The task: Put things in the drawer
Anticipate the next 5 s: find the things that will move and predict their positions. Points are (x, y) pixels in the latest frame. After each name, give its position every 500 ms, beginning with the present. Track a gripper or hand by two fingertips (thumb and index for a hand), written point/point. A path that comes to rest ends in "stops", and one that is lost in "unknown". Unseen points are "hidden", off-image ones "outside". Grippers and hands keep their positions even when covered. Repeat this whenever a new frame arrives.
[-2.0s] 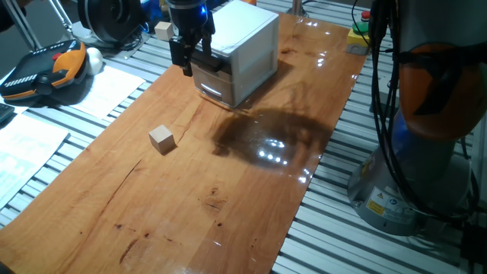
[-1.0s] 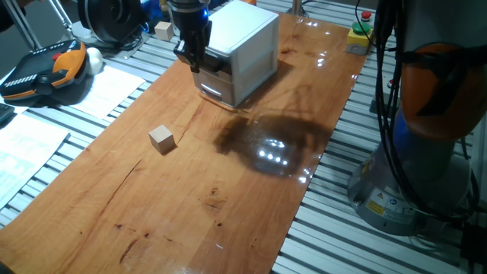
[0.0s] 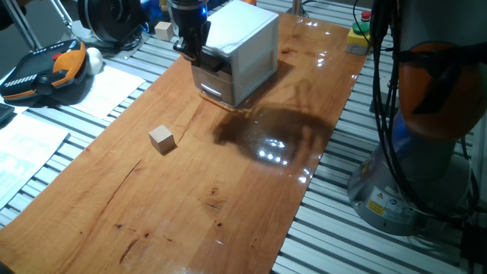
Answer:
gripper: (195, 64)/(195, 64) (195, 63)/(197, 61) (193, 62)/(201, 56) (191, 64)/(201, 56) (195, 62)/(202, 56) (200, 58)/(201, 57) (200, 60)/(200, 60) (201, 62)/(201, 62) (198, 62)/(200, 60) (196, 64)/(202, 58) (198, 64)/(204, 58)

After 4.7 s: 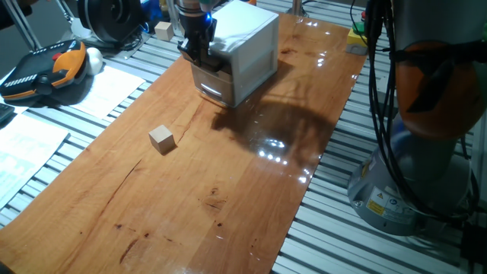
gripper: (196, 64)/(203, 58) (198, 65)/(205, 58) (198, 66)/(204, 59) (199, 67)/(205, 61) (199, 68)/(205, 62) (201, 66)/(202, 64) (200, 65)/(201, 64) (198, 67)/(200, 65) (197, 68)/(199, 67) stops

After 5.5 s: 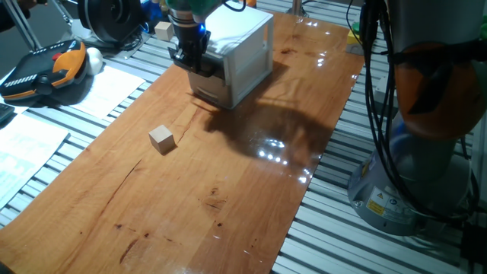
translucent drawer with black handle: (223, 48) (223, 48) (222, 49) (220, 50) (218, 51) (218, 52) (217, 53) (216, 54) (215, 55) stops
gripper: (193, 70)/(195, 69) (192, 71)/(194, 70) (192, 72)/(194, 70) (190, 73)/(191, 72) (188, 76)/(190, 75) (188, 75)/(190, 73) (187, 76)/(188, 74) (187, 78)/(188, 77) stops

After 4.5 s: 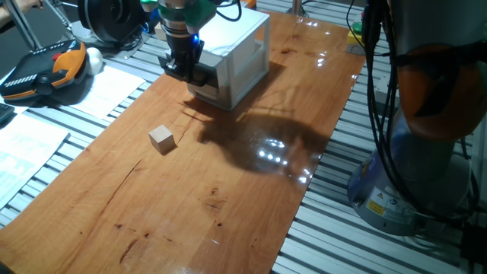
translucent drawer with black handle: (215, 56) (213, 57) (211, 58) (209, 60) (207, 62) (205, 64) (203, 66) stops
operator's hand: (31, 8)/(42, 5) (31, 8)/(40, 6) (30, 8)/(39, 7) (29, 9)/(38, 7) (28, 9)/(36, 8) stops
gripper: (186, 80)/(187, 79) (184, 81)/(186, 80) (182, 83)/(183, 81) (180, 86)/(182, 85) (179, 87)/(180, 86) (177, 90)/(178, 89) (175, 93)/(177, 91) stops

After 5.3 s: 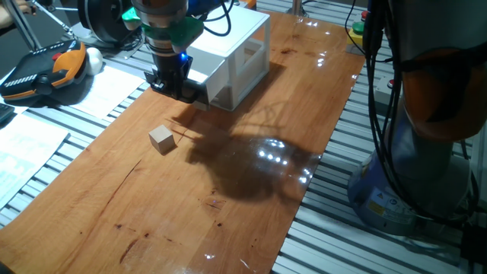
operator's hand: (25, 11)/(33, 11) (25, 11)/(33, 11) (25, 11)/(33, 11) (24, 8)/(32, 8) (21, 4)/(28, 2) (20, 3)/(27, 2) (21, 7)/(29, 5) (22, 9)/(30, 8) (23, 9)/(32, 7) stops
gripper: (174, 96)/(176, 95) (174, 96)/(176, 94) (172, 97)/(178, 91) (172, 95)/(179, 88) (177, 86)/(180, 84) (180, 90)/(180, 90) (182, 103)/(182, 103) (181, 108)/(181, 108) stops

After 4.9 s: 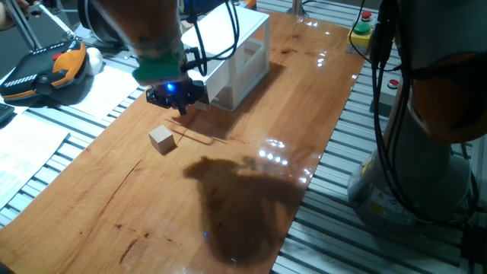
operator's hand: (24, 8)/(34, 5) (26, 10)/(35, 6) (27, 12)/(37, 7) (27, 13)/(37, 8) (27, 17)/(37, 10) (28, 17)/(37, 11) (29, 16)/(39, 9) (28, 16)/(38, 10) (27, 19)/(35, 12) (28, 20)/(35, 14) (29, 23)/(37, 17)
gripper: (182, 109)/(182, 109) (182, 109)/(182, 109) (180, 111)/(180, 111) (172, 109)/(172, 109) (164, 114)/(164, 114) (160, 116)/(160, 116) (158, 114)/(158, 114) (156, 111)/(157, 112) (152, 111)/(160, 116) (147, 110)/(164, 123) (148, 114)/(165, 129)

